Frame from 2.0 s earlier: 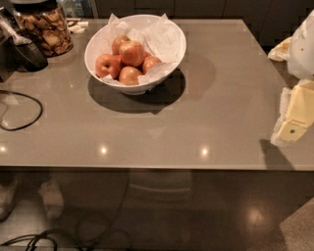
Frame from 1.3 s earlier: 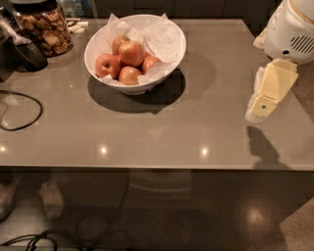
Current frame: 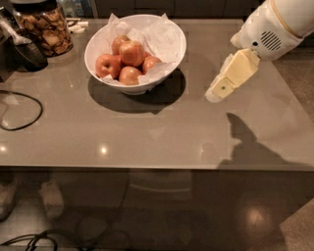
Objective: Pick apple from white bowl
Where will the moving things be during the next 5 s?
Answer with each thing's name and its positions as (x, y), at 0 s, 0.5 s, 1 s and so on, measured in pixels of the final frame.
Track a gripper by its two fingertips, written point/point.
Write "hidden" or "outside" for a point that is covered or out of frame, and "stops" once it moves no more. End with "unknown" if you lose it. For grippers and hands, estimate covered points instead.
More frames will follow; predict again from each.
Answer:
robot gripper: (210, 99)/(232, 41) (203, 96)/(228, 38) (191, 93)/(219, 36) (175, 91)/(207, 36) (163, 85)/(196, 34) (152, 79)/(186, 33) (147, 74)/(181, 31) (142, 71)/(174, 29) (140, 69)/(169, 27) (138, 65)/(164, 27) (139, 64)/(162, 27)

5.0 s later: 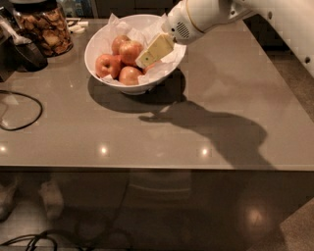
robot gripper: (139, 64)/(162, 27) (141, 66)/(164, 30) (140, 66)/(162, 32) (138, 65)/(158, 32) (135, 64)/(155, 32) (129, 64)/(148, 32) (123, 63)/(142, 32) (123, 64)/(141, 34) (123, 65)/(140, 35) (123, 65)/(139, 37) (123, 64)/(138, 41)

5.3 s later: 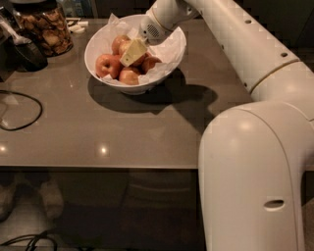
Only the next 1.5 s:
red-yellow apple: (132, 53) (133, 52) (138, 47) (137, 42)
robot gripper: (124, 63)/(138, 43) (124, 62)/(139, 41) (127, 57)/(144, 37) (126, 53)/(143, 32)

